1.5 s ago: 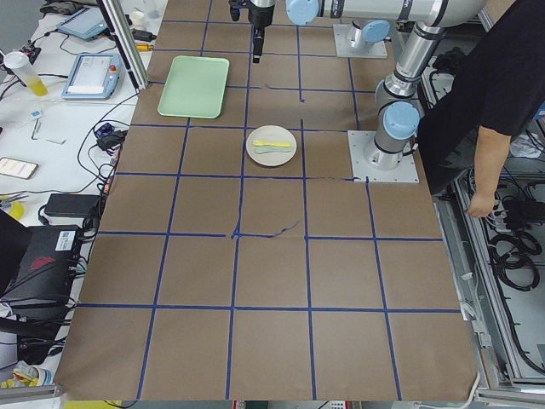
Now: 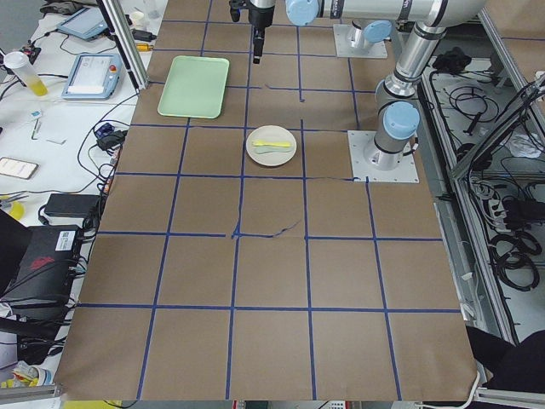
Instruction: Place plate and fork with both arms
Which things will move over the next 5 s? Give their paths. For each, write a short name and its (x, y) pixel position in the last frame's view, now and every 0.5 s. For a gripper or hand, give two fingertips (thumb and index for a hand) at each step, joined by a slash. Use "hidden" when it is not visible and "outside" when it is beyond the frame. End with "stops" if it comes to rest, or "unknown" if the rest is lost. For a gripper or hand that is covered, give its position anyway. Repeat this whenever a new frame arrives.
white round plate: (271, 146) (271, 146) (271, 146) (271, 146) (271, 146) (271, 146) (271, 146) (271, 146) (268, 145) (260, 142) (248, 132)
yellow plastic fork: (271, 144) (271, 144) (271, 144) (271, 144) (271, 144) (271, 144) (271, 144) (271, 144) (268, 143) (260, 141) (248, 130)
pale green spoon: (272, 150) (272, 150) (272, 150) (272, 150) (272, 150) (272, 150) (272, 150) (272, 150) (269, 149) (261, 147) (249, 136)
human hand: outside outside outside outside outside (494, 373)/(497, 379) (486, 342)/(489, 348) (472, 284)/(473, 292) (455, 224)/(452, 231) (431, 162)/(425, 163) (431, 136)/(425, 137)
robot's left gripper: (256, 64)/(257, 48) (256, 64)/(257, 48) (256, 67)/(256, 50) (255, 96)/(256, 79) (264, 131)/(265, 113) (273, 151)/(273, 136) (273, 165)/(272, 152) (273, 169)/(272, 160) (272, 167)/(272, 166) (262, 160)/(262, 159) (250, 149)/(250, 148)

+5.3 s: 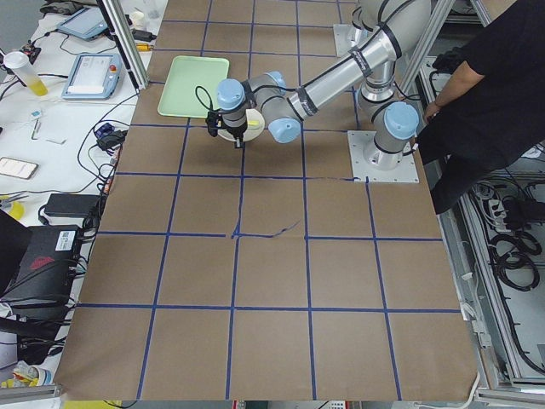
white round plate: (240, 125) (217, 108) (198, 93) (189, 85) (191, 84) stops
yellow plastic fork: (240, 123) hidden hidden hidden hidden hidden hidden hidden hidden (195, 82) (195, 82)
pale green spoon: (241, 129) hidden hidden hidden hidden hidden hidden hidden hidden (195, 87) (195, 87)
human hand: (431, 119)/(425, 120) (462, 109)/(461, 113) (477, 103)/(478, 110) (468, 104)/(465, 112) (468, 103)/(465, 111) (468, 102)/(466, 110) (468, 102)/(465, 110) stops
robot's left gripper: (240, 142)/(240, 141) (219, 125)/(219, 124) (202, 110)/(202, 109) (190, 104)/(190, 103) (191, 99)/(192, 99) (193, 99)/(193, 98) (193, 98)/(194, 96) (193, 99)/(195, 83) (212, 106)/(214, 88) (237, 92)/(238, 75) (251, 68)/(252, 51)

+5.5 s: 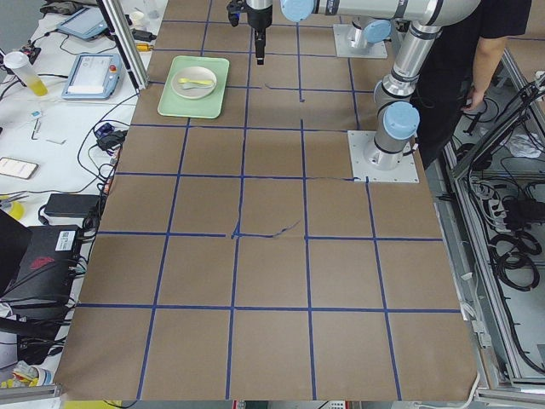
robot's right gripper: outside outside (246, 11)/outside (224, 32)/(224, 20) (210, 60)/(212, 47) (201, 77)/(206, 65) (202, 82)/(206, 72) (203, 84)/(205, 77) stops

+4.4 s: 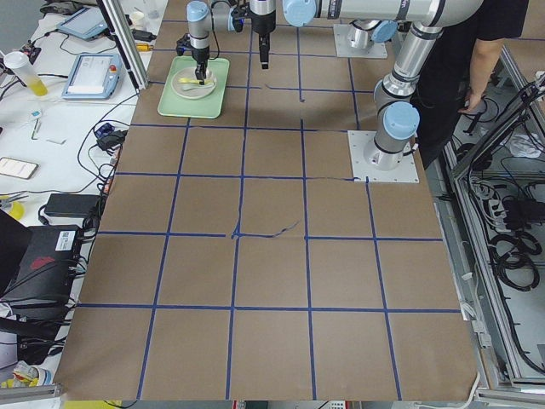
yellow plastic fork: (195, 82) (195, 82) (195, 82) (194, 81) (195, 76) (197, 67) (199, 65) stops
human hand: (462, 104)/(458, 112) (462, 104)/(458, 112) (463, 104)/(458, 112) (463, 104)/(459, 112) (463, 104)/(459, 112) (463, 104)/(459, 112) (463, 104)/(459, 112) (463, 104)/(459, 112) (465, 105)/(461, 112) (469, 106)/(465, 115) (474, 108)/(469, 117)
robot's right gripper: (203, 84)/(205, 78) (202, 84)/(204, 78) (202, 84)/(204, 79) (202, 85)/(203, 81) (202, 83)/(203, 80) (205, 72)/(206, 69) (208, 59)/(208, 56) (208, 65)/(209, 62) (209, 67)/(209, 65) (209, 61)/(210, 53) (229, 26)/(230, 14)

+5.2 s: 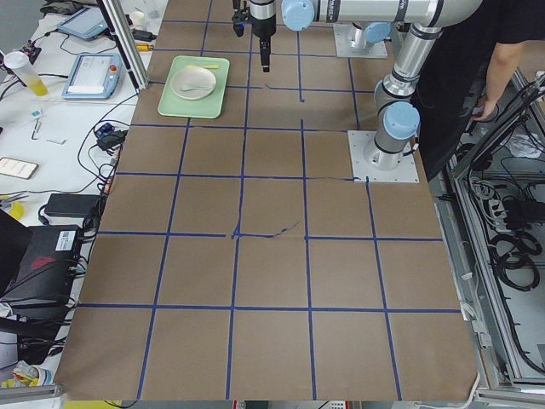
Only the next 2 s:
human hand: (475, 108)/(471, 118) (481, 164)/(474, 173) (484, 169)/(478, 177) (487, 170)/(481, 176) (491, 150)/(486, 159)
robot's left gripper: (267, 72)/(266, 56) (268, 73)/(268, 56) (266, 71)/(267, 54) (256, 64)/(257, 47) (257, 61)/(258, 44)
robot's right gripper: (238, 17)/(239, 4) (255, 4)/outside outside outside outside

